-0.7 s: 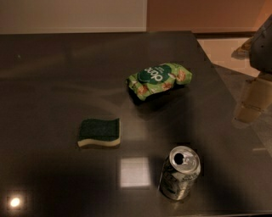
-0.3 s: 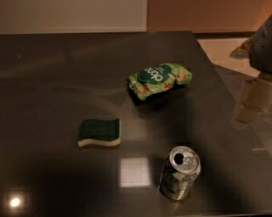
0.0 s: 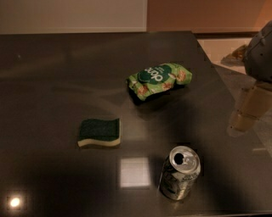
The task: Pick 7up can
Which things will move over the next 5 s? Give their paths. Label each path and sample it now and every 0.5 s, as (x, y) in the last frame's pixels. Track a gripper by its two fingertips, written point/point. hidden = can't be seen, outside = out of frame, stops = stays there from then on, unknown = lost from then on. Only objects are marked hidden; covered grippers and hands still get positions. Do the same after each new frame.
silver 7up can: (180, 173) (180, 173) (180, 173) (180, 173) (180, 173) (180, 173) (177, 170) (174, 161) (177, 146) (178, 123) (178, 106)
robot gripper: (222, 61)/(231, 133) (200, 77)/(220, 153) (181, 92)/(212, 174) (170, 107)/(213, 190) (165, 119)/(207, 194) (162, 129)/(198, 192) (161, 137)/(190, 184) (162, 137)/(185, 170) (165, 122)/(185, 153) (168, 96)/(185, 127) (171, 78)/(186, 108)

